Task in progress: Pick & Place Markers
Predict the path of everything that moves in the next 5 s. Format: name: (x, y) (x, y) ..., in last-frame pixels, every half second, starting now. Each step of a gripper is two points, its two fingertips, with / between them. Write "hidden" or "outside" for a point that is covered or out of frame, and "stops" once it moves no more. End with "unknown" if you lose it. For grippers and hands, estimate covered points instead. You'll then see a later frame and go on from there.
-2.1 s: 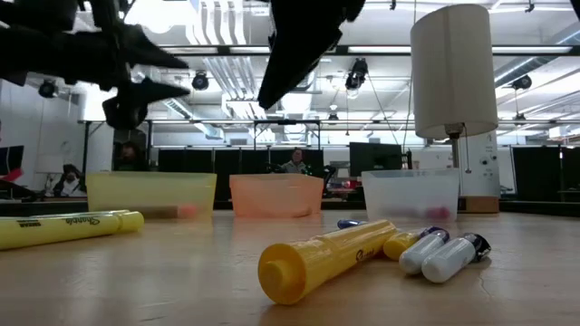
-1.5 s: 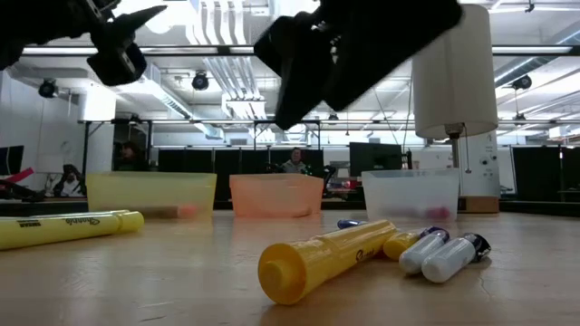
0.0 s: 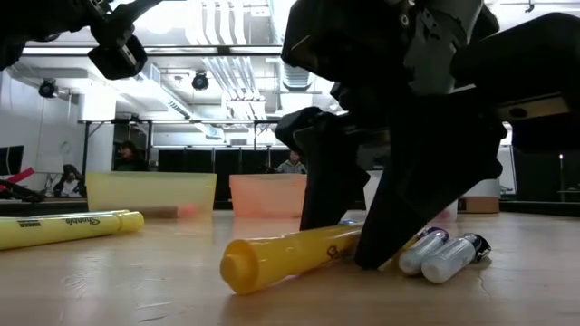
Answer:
orange highlighter: (303, 255) (279, 240) (252, 185) (221, 124) (213, 110) (217, 115) (217, 115) (218, 116) stops
robot's left gripper: outside outside outside outside outside outside outside outside outside outside (172, 6)/outside
robot's right gripper: (364, 285)/(312, 265) (318, 264)/(304, 258) (290, 202)/(285, 200) (232, 126)/(231, 127) (236, 125)/(234, 125) (235, 125)/(234, 125) (236, 125)/(234, 126) (236, 126)/(234, 127) stops

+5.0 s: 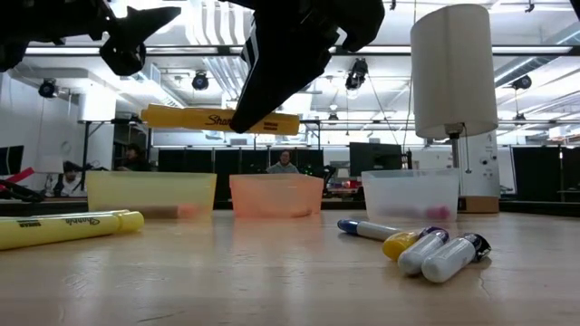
orange highlighter: (220, 120) (222, 121) (222, 114) (220, 94) (218, 69) (218, 66) (215, 35) (209, 21) (203, 12) (199, 11) (198, 20)
robot's left gripper: (172, 6)/outside (173, 9)/outside (173, 10)/outside (173, 8)/outside outside outside outside (174, 8)/outside (174, 7)/outside (174, 1)/outside outside
robot's right gripper: (238, 130)/(236, 130) (238, 130)/(236, 130) (242, 133)/(241, 133) (230, 96)/(230, 97) (229, 73)/(230, 75) (230, 75)/(231, 76) (222, 42)/(225, 44) (214, 20)/(217, 22) (203, 20)/(206, 21) (190, 12)/(194, 15) (191, 14)/(199, 20)

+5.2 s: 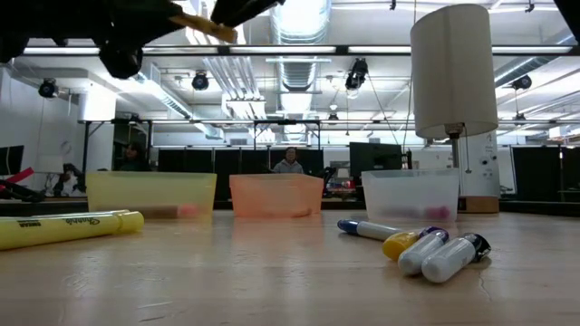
orange highlighter: (198, 24) (165, 125) (163, 164) (155, 192) (152, 204) stops
yellow highlighter: (69, 220) (69, 220) (69, 220) (69, 220) (69, 220) (69, 220) (69, 220) (69, 220) (69, 220) (64, 219) (91, 189)
robot's left gripper: (176, 13)/(175, 7) (153, 107)/(156, 105) (142, 137)/(146, 134) (140, 143)/(153, 134) (164, 93)/(172, 80) (164, 71)/(166, 52) (155, 45)/(149, 17) (118, 140)/(127, 118) (109, 202)/(123, 191) (102, 216)/(109, 213) (125, 164)/(127, 161)
robot's right gripper: (213, 24)/(223, 29) (235, 25)/(243, 31) (233, 23)/(242, 30) (231, 24)/(241, 31) (229, 36)/(235, 44) (208, 45)/(203, 64) (179, 76)/(171, 86) (249, 132)/(234, 145) (256, 134)/(238, 147) stops

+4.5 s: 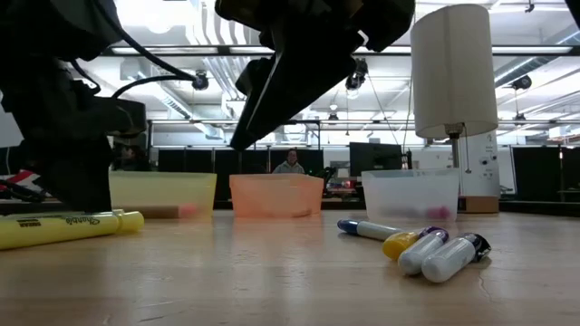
yellow highlighter: (64, 219) (91, 189) (118, 158) (138, 142) (142, 177) (145, 196) stops
teal highlighter: (54, 223) (54, 223) (54, 223) (54, 223) (54, 223) (54, 223) (54, 223) (54, 223) (51, 223) (49, 221) (58, 180)
yellow highlighter: (67, 228) (67, 228) (67, 228) (67, 228) (67, 228) (67, 228) (67, 228) (67, 228) (73, 229) (79, 231) (80, 231)
robot's left gripper: (102, 216)/(109, 213) (125, 164)/(127, 161) (149, 126)/(151, 125) (164, 132)/(165, 133) (177, 164)/(178, 165) (176, 181)/(179, 184) (155, 155)/(165, 149) (118, 148)/(128, 131) (80, 204)/(91, 195) (78, 215)/(83, 212) (102, 171)/(103, 169)
robot's right gripper: (255, 134)/(238, 147) (254, 134)/(239, 148) (250, 132)/(237, 147) (244, 128)/(232, 144) (240, 126)/(229, 142) (241, 126)/(229, 142) (291, 154)/(274, 168) stops

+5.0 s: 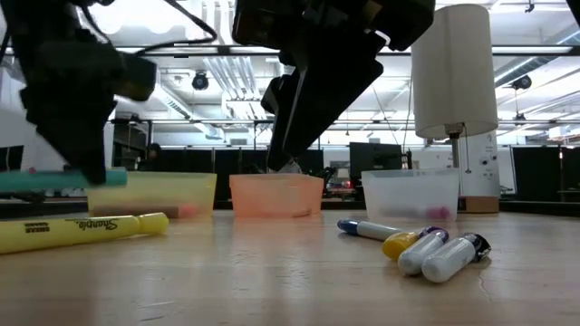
teal highlighter: (58, 180) (121, 127) (134, 153) (144, 180) (150, 199) stops
yellow highlighter: (80, 231) (80, 231) (80, 231) (80, 231) (80, 231) (80, 231) (80, 231) (80, 231) (90, 216) (117, 180) (144, 143)
robot's left gripper: (102, 171)/(103, 169) (150, 119)/(151, 119) (166, 143)/(167, 143) (165, 175)/(166, 176) (158, 171)/(164, 174) (158, 152)/(166, 144) (150, 130)/(161, 111) (124, 188)/(136, 175) (111, 213)/(116, 210) (111, 162)/(113, 161) (153, 125)/(154, 125)
robot's right gripper: (291, 153)/(275, 167) (284, 150)/(269, 165) (283, 149)/(268, 164) (278, 147)/(264, 162) (290, 152)/(274, 167) (331, 170)/(311, 182) (330, 170)/(310, 181) (333, 170)/(313, 182) (334, 171)/(314, 183) (331, 170)/(311, 182) (322, 170)/(304, 180)

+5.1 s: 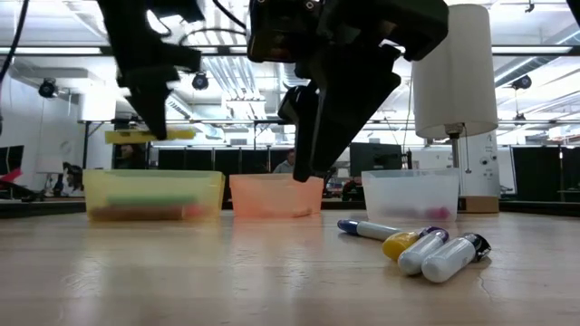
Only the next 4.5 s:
yellow highlighter: (150, 136) (151, 160) (153, 183) (154, 193) stops
blue-capped marker: (373, 231) (373, 231) (373, 231) (373, 231) (373, 231) (372, 230) (367, 229) (370, 186) (347, 144) (297, 128)
purple-capped marker: (423, 251) (423, 251) (423, 251) (423, 251) (423, 251) (420, 250) (412, 249) (407, 248) stops
robot's left gripper: (157, 130)/(158, 131) (163, 161)/(165, 163) (184, 128)/(190, 125) outside outside outside stops
robot's right gripper: (320, 169)/(303, 180) (317, 168)/(299, 179) (323, 173)/(323, 186) (327, 186)/(340, 191) (341, 194)/(361, 199) (356, 227)/(379, 228) (372, 238)/(378, 237) (372, 191)/(374, 191) (365, 150)/(366, 149) (289, 128)/(291, 128)

